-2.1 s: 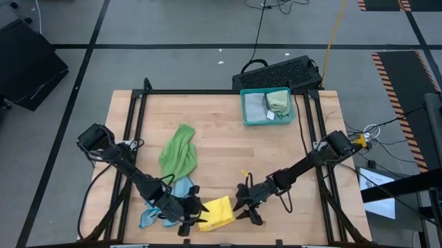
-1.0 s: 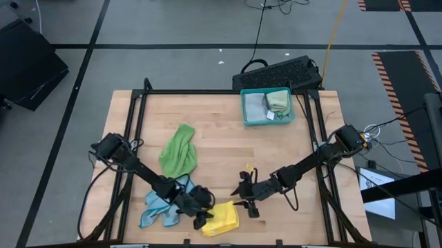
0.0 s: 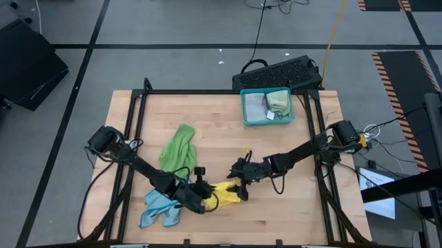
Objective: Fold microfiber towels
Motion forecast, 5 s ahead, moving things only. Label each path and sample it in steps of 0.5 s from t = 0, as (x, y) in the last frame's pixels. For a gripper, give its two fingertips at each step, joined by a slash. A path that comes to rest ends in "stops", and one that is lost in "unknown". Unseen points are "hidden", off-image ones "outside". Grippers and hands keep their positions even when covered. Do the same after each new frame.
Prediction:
yellow microfiber towel: (222, 195) (222, 192) (236, 149) (247, 114) (248, 108) (249, 102) (250, 97) (251, 99) (254, 101) (255, 104) (256, 105)
robot's left gripper: (216, 188)/(216, 188) (216, 189)/(216, 190) (214, 168)/(217, 180) (212, 133)/(217, 142) (214, 120)/(217, 128) (216, 121)/(218, 127) (219, 126)/(220, 131) stops
robot's right gripper: (226, 190)/(227, 178) (227, 188)/(227, 186) (243, 160)/(243, 160) (253, 112)/(254, 111) (259, 98)/(259, 97) (256, 99)/(256, 99) (251, 103)/(251, 103) (251, 104)/(253, 104) (257, 105)/(262, 106) (261, 109)/(265, 109) (267, 109)/(271, 109)

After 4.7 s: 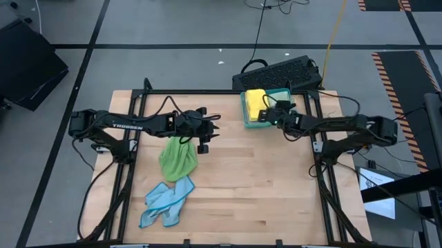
robot's left gripper: (219, 128)/(219, 134) (218, 129)/(219, 134) (217, 130)/(217, 135) (212, 125)/(213, 130) stops
robot's right gripper: (266, 109)/(271, 109) (265, 111)/(267, 111) (263, 113)/(264, 113) (257, 98)/(257, 98) (256, 104)/(256, 104) (258, 100)/(258, 100) (269, 98)/(269, 98) (261, 101)/(261, 101) (259, 98)/(259, 98) (259, 98)/(259, 98) (257, 101)/(257, 101)

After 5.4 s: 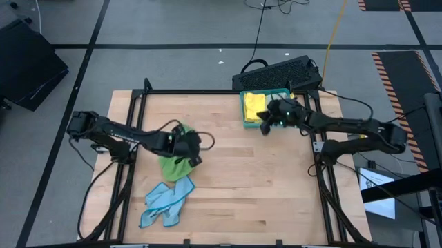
green microfiber towel: (178, 154) (177, 158) (176, 159) (176, 160) (175, 161) (175, 162) (175, 162) (180, 155) (197, 154) (207, 153) (207, 152)
robot's left gripper: (196, 140)/(199, 144) (177, 156)/(182, 161) (177, 157)/(186, 166) (186, 136)/(193, 146) (188, 134)/(190, 143) (182, 142)/(183, 146) (184, 145)/(184, 145) (196, 138)/(196, 138) (220, 143)/(220, 143) (221, 147)/(221, 148) (219, 142)/(219, 143)
robot's right gripper: (256, 114)/(256, 114) (253, 135)/(253, 135) (253, 149)/(253, 149) (257, 153)/(257, 153) (257, 152)/(257, 152) (256, 149)/(256, 149) (256, 151)/(256, 151) (258, 138)/(258, 138) (248, 139)/(250, 132) (231, 150)/(231, 141) (230, 142)/(230, 141)

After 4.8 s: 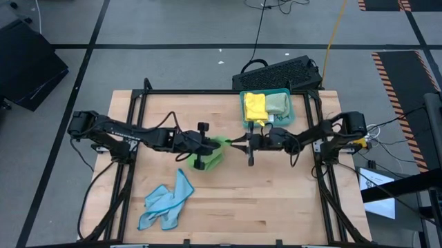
green microfiber towel: (207, 153) (207, 152) (207, 150) (207, 148) (207, 150) (207, 150) (207, 150) (208, 150) (212, 146) (216, 144) (218, 144)
robot's left gripper: (219, 146)/(219, 146) (215, 136)/(215, 137) (213, 134)/(213, 134) (211, 135)/(211, 135) (217, 141)/(217, 141) (216, 140)/(216, 140) (215, 137)/(215, 139) (211, 132)/(212, 142) (206, 122)/(209, 133) (203, 122)/(205, 132) (209, 127)/(210, 137)
robot's right gripper: (230, 144)/(230, 141) (230, 151)/(230, 150) (229, 140)/(230, 137) (227, 136)/(228, 128) (226, 140)/(226, 136) (227, 139)/(227, 139) (227, 137)/(227, 137) (226, 132)/(226, 131) (225, 130)/(225, 130) (226, 122)/(226, 122) (227, 139)/(227, 139)

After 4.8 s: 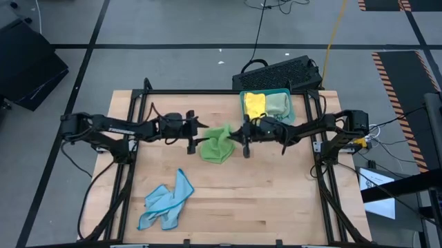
green microfiber towel: (218, 144) (218, 144) (216, 141) (215, 144) (216, 155) stops
robot's left gripper: (209, 127)/(210, 138) (209, 129)/(210, 138) (210, 136)/(210, 136) (204, 135)/(204, 135) (202, 161)/(202, 162) (201, 150)/(202, 157) (200, 148)/(200, 160) (192, 145)/(193, 154) (185, 150)/(187, 159) (199, 157)/(200, 164) (203, 155)/(203, 159)
robot's right gripper: (227, 136)/(227, 136) (227, 142)/(227, 141) (227, 140)/(227, 139) (230, 126)/(230, 126) (230, 134)/(230, 134) (230, 132)/(230, 132) (230, 133)/(230, 132) stops

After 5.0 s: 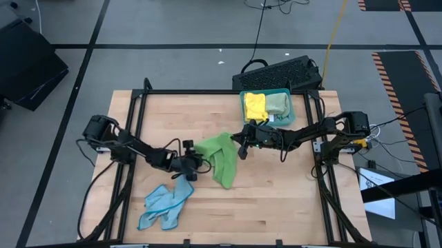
robot's left gripper: (203, 155)/(203, 159) (203, 156)/(203, 157) (203, 156)/(203, 158) (204, 158)/(204, 162) (204, 158)/(204, 162) (201, 160)/(201, 161) (198, 156)/(199, 160) (198, 154)/(198, 155) (190, 124)/(190, 124) (188, 126)/(188, 126) (192, 125)/(192, 125)
robot's right gripper: (230, 136)/(230, 136) (230, 136)/(230, 136) (230, 136)/(230, 136) (230, 137)/(230, 137) (230, 137)/(230, 137) (230, 138)/(230, 138) (229, 139)/(230, 138) (229, 138)/(229, 138) (231, 162)/(231, 157) (228, 162)/(230, 156) (218, 160)/(223, 154)

